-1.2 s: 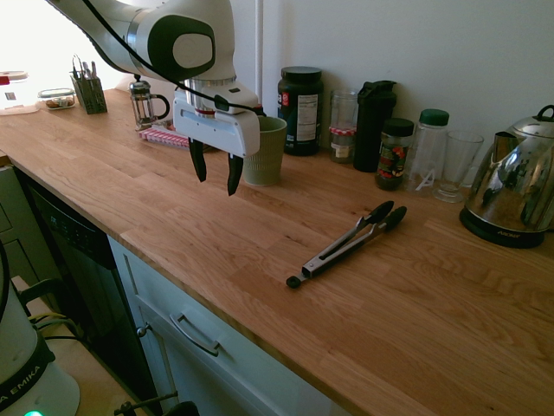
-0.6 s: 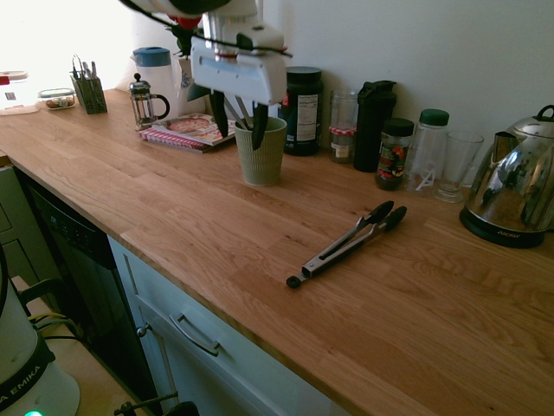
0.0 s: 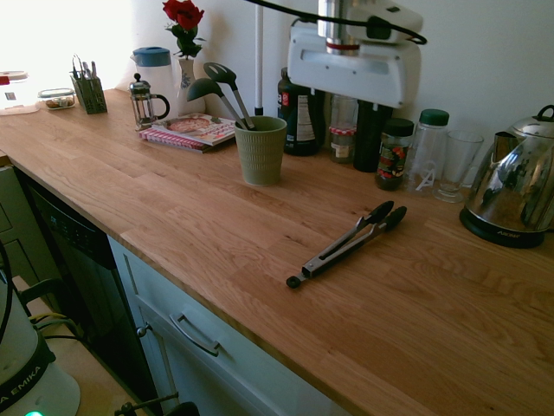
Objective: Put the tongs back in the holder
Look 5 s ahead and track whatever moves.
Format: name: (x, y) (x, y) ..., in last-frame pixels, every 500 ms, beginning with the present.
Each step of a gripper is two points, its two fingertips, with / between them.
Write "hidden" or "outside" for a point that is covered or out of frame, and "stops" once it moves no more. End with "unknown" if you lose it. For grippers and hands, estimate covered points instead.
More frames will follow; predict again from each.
metal tongs with black tips: (351, 241) (351, 241) (351, 241) (351, 241) (351, 241) (353, 243) (354, 244) (355, 245) (352, 242) (350, 233) (353, 198)
gripper: (409, 199)/(377, 179) (425, 224)/(393, 207) (432, 222)/(402, 207) (423, 211)/(394, 196) (422, 221)/(394, 206) (421, 231)/(394, 214) (419, 241)/(392, 223) (414, 243)/(391, 228) (408, 240)/(394, 230) (400, 234)/(399, 233) (406, 214)/(406, 214)

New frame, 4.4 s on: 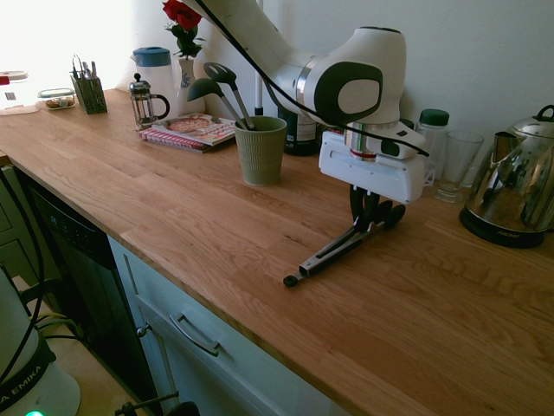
metal tongs with black tips: (349, 240) (352, 205) (355, 170) (348, 125) (319, 66) (287, 44) (280, 40) (277, 53) (275, 78) (273, 102) (276, 113)
gripper: (403, 236)/(398, 232) (403, 222)/(403, 222) (406, 178)/(406, 178) (402, 138)/(402, 138) (375, 83)/(375, 83) (347, 49)/(347, 49) (337, 46)/(337, 46) (333, 56)/(333, 56) (328, 79)/(328, 79) (328, 95)/(328, 95) (328, 107)/(326, 106)

